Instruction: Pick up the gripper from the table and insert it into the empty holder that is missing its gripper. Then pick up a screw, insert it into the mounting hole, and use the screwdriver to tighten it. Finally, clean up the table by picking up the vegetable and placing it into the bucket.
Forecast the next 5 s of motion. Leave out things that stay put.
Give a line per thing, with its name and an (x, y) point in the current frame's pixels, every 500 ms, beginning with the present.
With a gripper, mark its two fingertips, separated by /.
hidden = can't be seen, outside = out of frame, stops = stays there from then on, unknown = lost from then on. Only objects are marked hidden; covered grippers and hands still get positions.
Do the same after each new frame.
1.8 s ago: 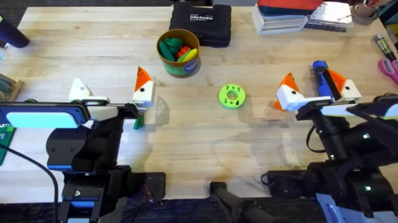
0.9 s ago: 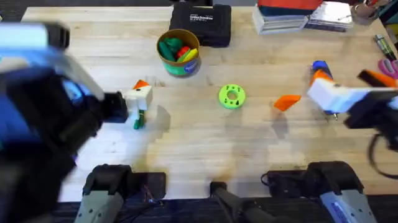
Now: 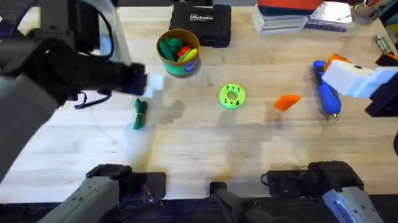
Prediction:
left gripper: (134, 53)/(154, 88) (152, 30)/(198, 63) (181, 41)/(230, 89) (185, 74)/(231, 124) (178, 88)/(224, 132) (176, 88)/(223, 130) (175, 89)/(222, 126) (174, 92)/(222, 123) stops
right gripper: (333, 55)/(381, 56) (333, 55)/(381, 56) (333, 55)/(381, 56) (333, 55)/(381, 56) (333, 55)/(381, 56) (333, 55)/(381, 56) (333, 55)/(380, 56) (319, 65)/(359, 61) (297, 89)/(323, 75) (287, 109)/(307, 90) (289, 110)/(299, 93)

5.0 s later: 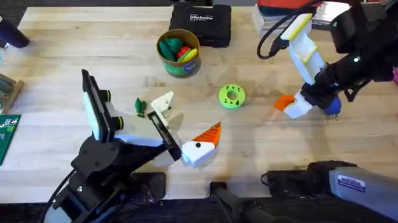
orange gripper finger piece: (286, 102) (285, 103) (270, 90) (254, 78) (209, 94) (191, 104) (187, 104) (180, 102) (176, 101) stops
left gripper: (173, 92)/(221, 121) (173, 92)/(221, 121) (173, 92)/(221, 121) (173, 92)/(221, 121) (173, 92)/(221, 121) (173, 92)/(221, 121) (173, 92)/(221, 121) (170, 90)/(220, 118) (168, 90)/(218, 115) (167, 90)/(216, 113) (166, 89)/(215, 112)
right gripper: (289, 110)/(299, 93) (290, 103)/(292, 98) (274, 93)/(275, 89) (258, 84)/(259, 79) (216, 99)/(214, 93) (199, 108)/(197, 101) (196, 107)/(194, 100) (187, 103)/(185, 98) (180, 102)/(178, 97) (176, 101)/(174, 96) (174, 101)/(172, 96)

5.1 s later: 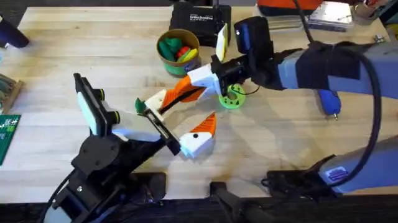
left gripper: (165, 89)/(215, 111) (171, 90)/(216, 113) (193, 94)/(219, 118) stops
right gripper: (174, 101)/(172, 96) (177, 101)/(173, 95) (187, 100)/(178, 88) (203, 96)/(197, 86) (219, 91)/(216, 83) (229, 101)/(227, 94) (234, 104)/(231, 98) (236, 104)/(233, 99) (238, 104)/(235, 100) (237, 103)/(235, 100) (236, 99)/(234, 97)

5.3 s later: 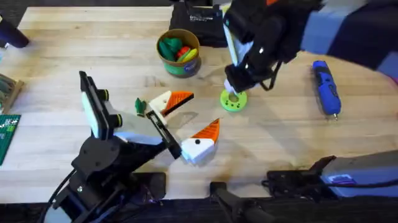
left gripper: (193, 94)/(219, 118) (193, 94)/(219, 118) (196, 94)/(221, 124) stops
right gripper: (236, 97)/(234, 95) (214, 67)/(212, 65) (190, 80)/(188, 78) (173, 97)/(172, 95) (170, 101)/(168, 99) stops

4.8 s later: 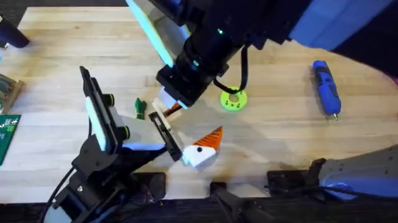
right gripper: (171, 103)/(169, 102) (171, 103)/(169, 102) (170, 104)/(168, 102) (169, 102)/(167, 100) (168, 95)/(166, 93) (174, 79)/(172, 78) (176, 76)/(175, 75) (172, 91)/(170, 90) (169, 100)/(167, 98) stops

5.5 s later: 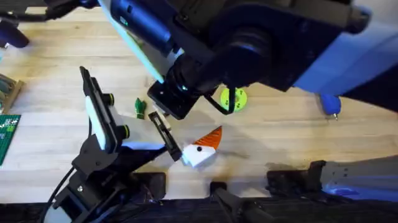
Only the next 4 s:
orange gripper finger piece: hidden hidden hidden hidden (180, 102) (184, 105) (193, 115) stops
small black screw: hidden hidden hidden hidden (168, 101) (171, 105) (178, 116) stops
left gripper: (198, 96)/(222, 126) (198, 96)/(222, 126) (198, 96)/(222, 125) (198, 96)/(222, 126) (198, 96)/(222, 126) (201, 100)/(218, 121) (209, 110)/(210, 111) stops
right gripper: (169, 102)/(167, 100) (169, 102)/(167, 100) (170, 103)/(165, 98) (188, 96)/(190, 78) (214, 97)/(229, 72) (237, 111)/(259, 84) (236, 128)/(249, 90) (254, 80)/(257, 69) (308, 64)/(332, 63)

